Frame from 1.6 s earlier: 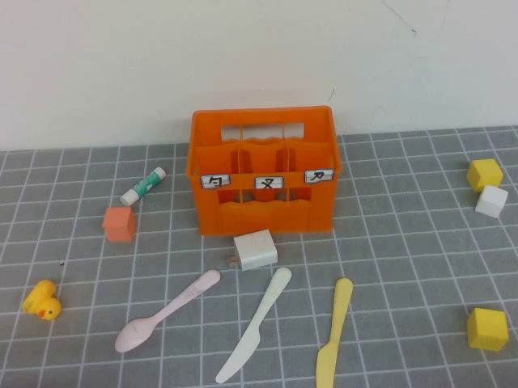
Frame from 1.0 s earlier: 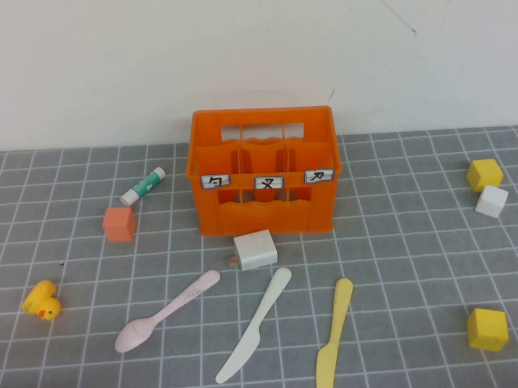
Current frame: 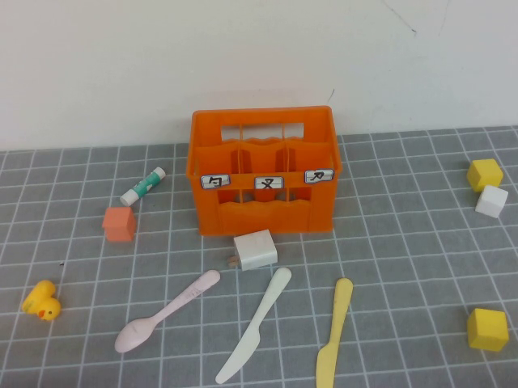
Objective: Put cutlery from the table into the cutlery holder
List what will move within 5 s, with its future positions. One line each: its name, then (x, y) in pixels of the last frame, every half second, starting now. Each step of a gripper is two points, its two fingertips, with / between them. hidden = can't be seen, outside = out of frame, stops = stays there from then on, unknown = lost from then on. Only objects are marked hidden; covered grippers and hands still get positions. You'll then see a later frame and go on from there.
left gripper: outside outside outside outside (30, 341)/(34, 318) (127, 328)/(140, 308) (178, 306)/(207, 294) (196, 295)/(217, 287) (201, 295)/(217, 291) (202, 295)/(216, 293) (199, 293)/(212, 297)
right gripper: outside outside outside outside outside (506, 286)/(508, 294) (503, 289)/(505, 296) (502, 288)/(505, 295) (501, 285)/(503, 293) (494, 285)/(497, 293) (486, 284)/(489, 292)

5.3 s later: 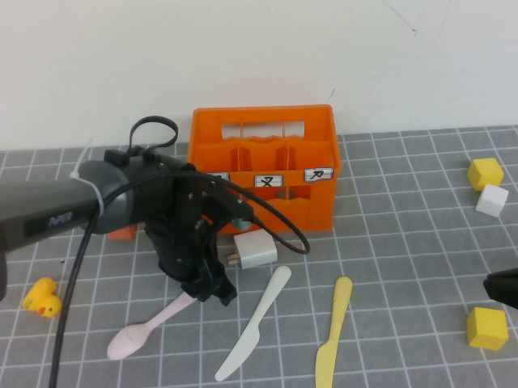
pink plastic spoon: (159, 318) (142, 299) (168, 200) (194, 74) (226, 200) (259, 292) (280, 317) (280, 317) (280, 317) (280, 316) (276, 314)
white plastic knife: (253, 327) (253, 327) (253, 327) (253, 327) (253, 327) (252, 326) (250, 325) (250, 325) (249, 326) (248, 328) (242, 326)
left gripper: (191, 293)/(204, 299) (177, 268)/(192, 274) (197, 164)/(210, 166) (217, 18)/(227, 19) (223, 19)/(236, 22) (227, 27)/(240, 30) (239, 83)/(253, 86) (270, 199)/(286, 202) (289, 272)/(306, 275) (288, 279)/(307, 283) (287, 283)/(306, 289)
right gripper: (484, 281)/(486, 289) (484, 281)/(486, 289) (484, 281)/(486, 289) (484, 281)/(486, 289) (482, 283)/(485, 291) (482, 284)/(484, 292) (482, 285)/(484, 293) (482, 289)/(484, 297) (480, 295)/(483, 303) (477, 305)/(479, 313) (475, 310)/(478, 318)

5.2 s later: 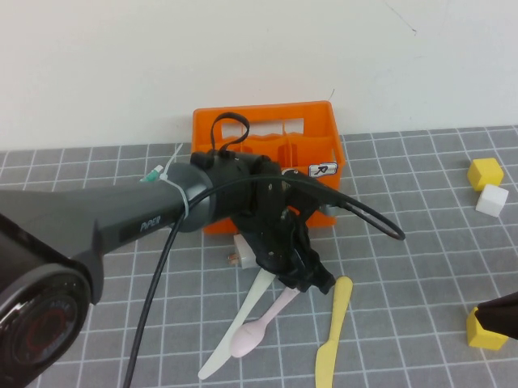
pink plastic spoon: (271, 313) (258, 332) (256, 336) (256, 336) (256, 336) (257, 339) (258, 332) (259, 324) (269, 286) (262, 215) (205, 159)
left gripper: (287, 283)/(303, 290) (272, 294)/(286, 302) (277, 293)/(291, 302) (279, 309)/(295, 315) (276, 311)/(294, 322) (282, 312)/(294, 320) (286, 305)/(298, 314) (290, 298)/(303, 307) (304, 258)/(317, 268) (293, 176)/(307, 185) (223, 104)/(237, 110)

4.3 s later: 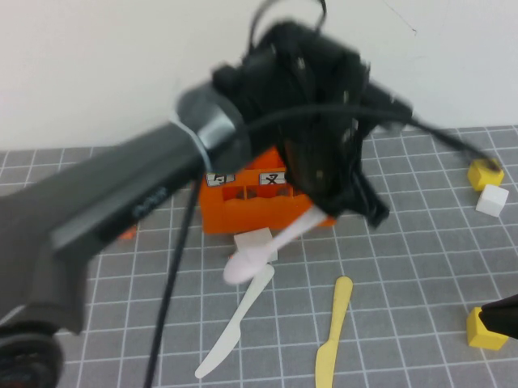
pink plastic spoon: (285, 237) (228, 181) (170, 126) (126, 94) (122, 88) (120, 83) (129, 75) (159, 59) (236, 90) (312, 121) (273, 220)
left gripper: (321, 205)/(334, 215) (251, 133)/(265, 140) (181, 61)/(195, 65) (128, 15)/(145, 16) (109, 12)/(128, 15) (98, 9)/(119, 13) (108, 4)/(128, 8) (142, 3)/(160, 5) (223, 17)/(240, 29) (304, 31)/(319, 53) (288, 145)/(296, 158)

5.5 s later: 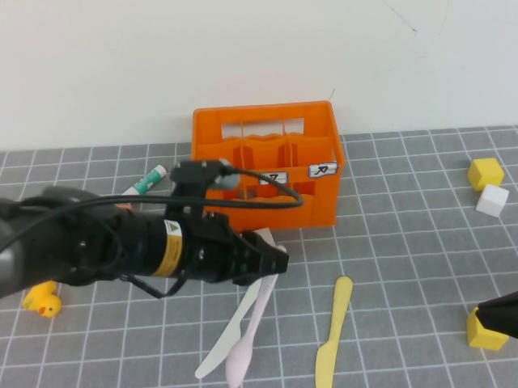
pink plastic spoon: (257, 320) (256, 339) stops
white plastic knife: (236, 322) (236, 322) (236, 322) (236, 322) (236, 322) (236, 322) (234, 321) (233, 323) (220, 275) (259, 118) (284, 58)
left gripper: (280, 252)/(287, 265) (265, 225)/(291, 249) (301, 225)/(291, 255) (276, 259)/(280, 275) (250, 294)/(269, 294) (238, 294)/(259, 293) (248, 303)/(265, 310) (250, 302)/(261, 310) (239, 248)/(251, 255) (274, 79)/(290, 89) (296, 13)/(311, 22)

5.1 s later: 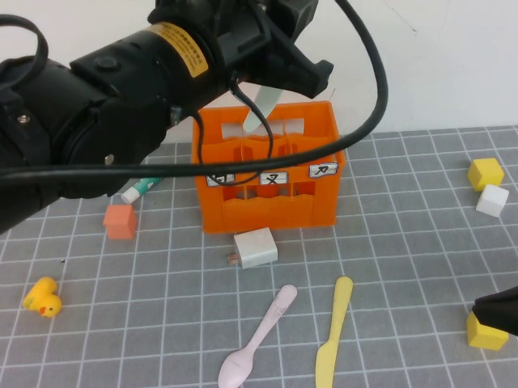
white plastic knife: (288, 53) (221, 212) (232, 296) (227, 320) stops
left gripper: (299, 6)/(314, 15) (245, 164)/(258, 173) (252, 252)/(268, 260) (240, 154)/(259, 150) outside outside outside outside outside outside outside

